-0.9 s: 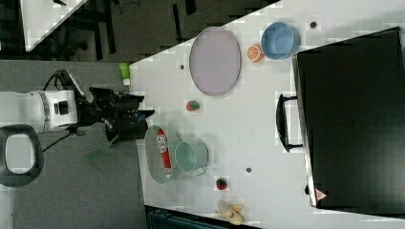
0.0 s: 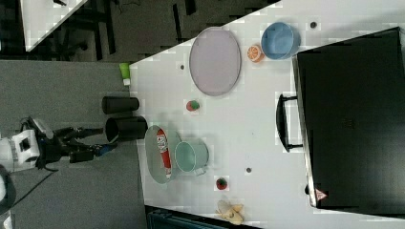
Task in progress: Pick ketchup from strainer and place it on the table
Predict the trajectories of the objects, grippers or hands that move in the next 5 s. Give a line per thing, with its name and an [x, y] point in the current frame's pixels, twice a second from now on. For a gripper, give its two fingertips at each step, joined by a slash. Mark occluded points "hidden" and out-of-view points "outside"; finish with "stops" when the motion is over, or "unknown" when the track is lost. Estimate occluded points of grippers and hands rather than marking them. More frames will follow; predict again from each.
red ketchup bottle: [163, 151] [163, 151] [163, 151] [163, 151] [163, 151] [163, 151] [158, 149] [136, 141] [137, 132] [183, 123] [225, 115]
black robot gripper: [103, 130]/[117, 145] [114, 142]/[128, 149] [125, 153]/[139, 153] [146, 157]/[160, 155] [154, 156]/[166, 154] [158, 154]/[167, 153] [156, 151]/[164, 150] [136, 145]/[145, 144] [135, 136]/[146, 138] [179, 125]/[190, 133] [217, 114]/[229, 128]

